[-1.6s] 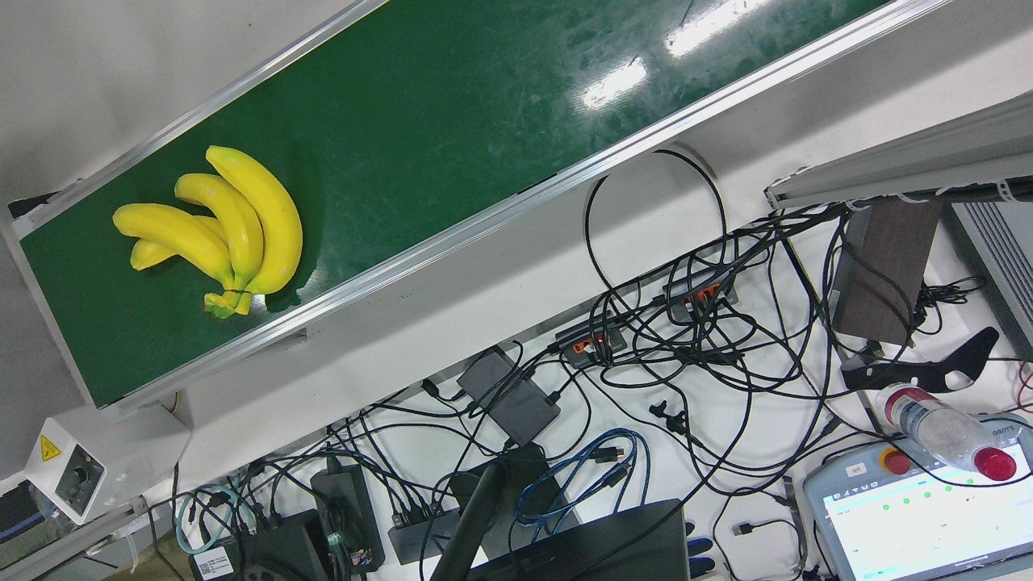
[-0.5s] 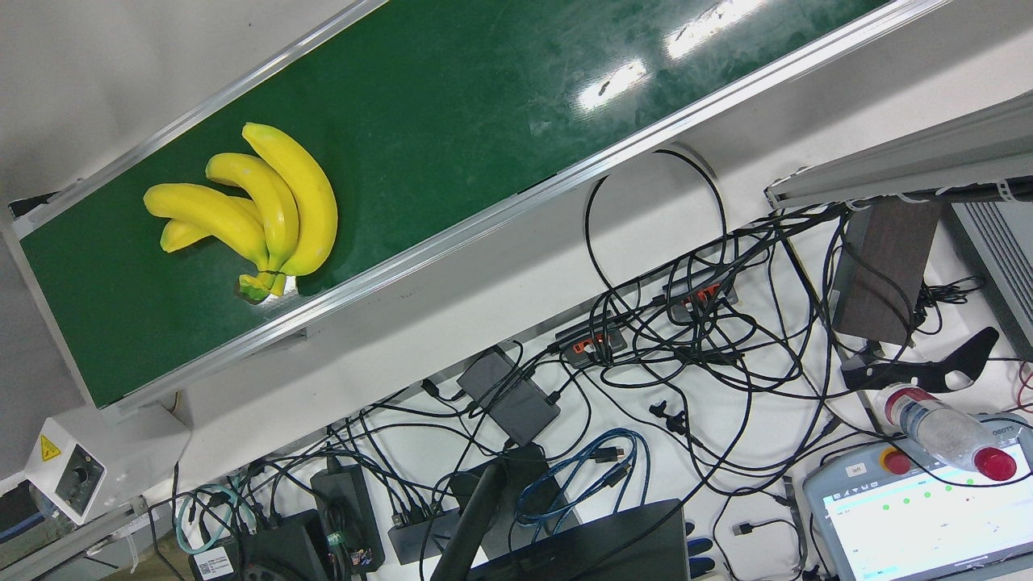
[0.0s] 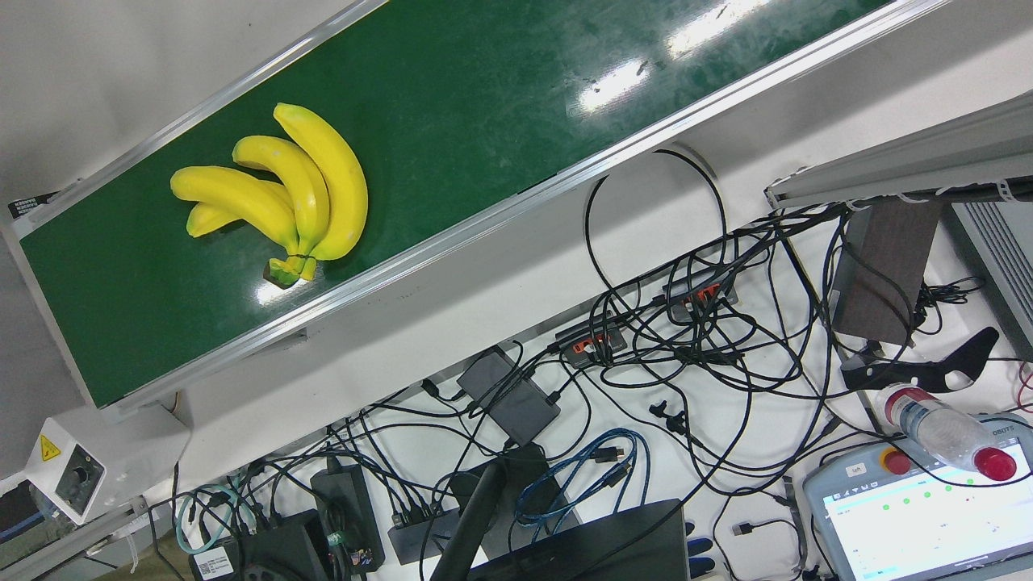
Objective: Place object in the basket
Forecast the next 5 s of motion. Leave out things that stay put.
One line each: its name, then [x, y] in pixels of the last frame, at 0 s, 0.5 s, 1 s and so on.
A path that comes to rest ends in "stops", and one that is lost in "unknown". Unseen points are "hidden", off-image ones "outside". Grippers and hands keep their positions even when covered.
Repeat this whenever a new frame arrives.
bunch of yellow bananas: [281, 189] [299, 178] [317, 166] [338, 153] [358, 140] [379, 128] [399, 116] [412, 108] [427, 99] [455, 81] [479, 66]

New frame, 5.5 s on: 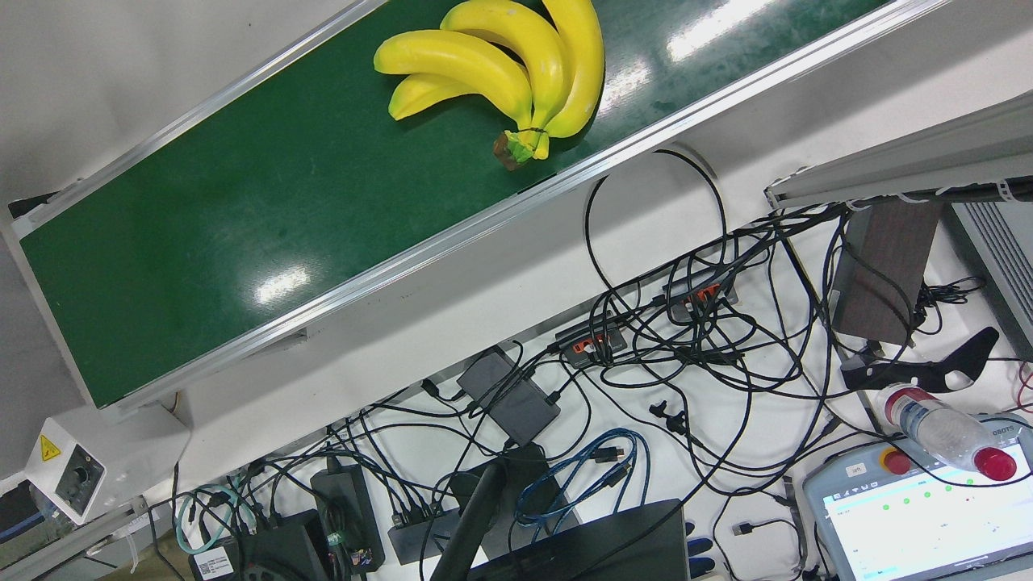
bunch of yellow bananas: [502, 52] [525, 37] [546, 24] [568, 12] [587, 0] hidden hidden hidden hidden hidden hidden

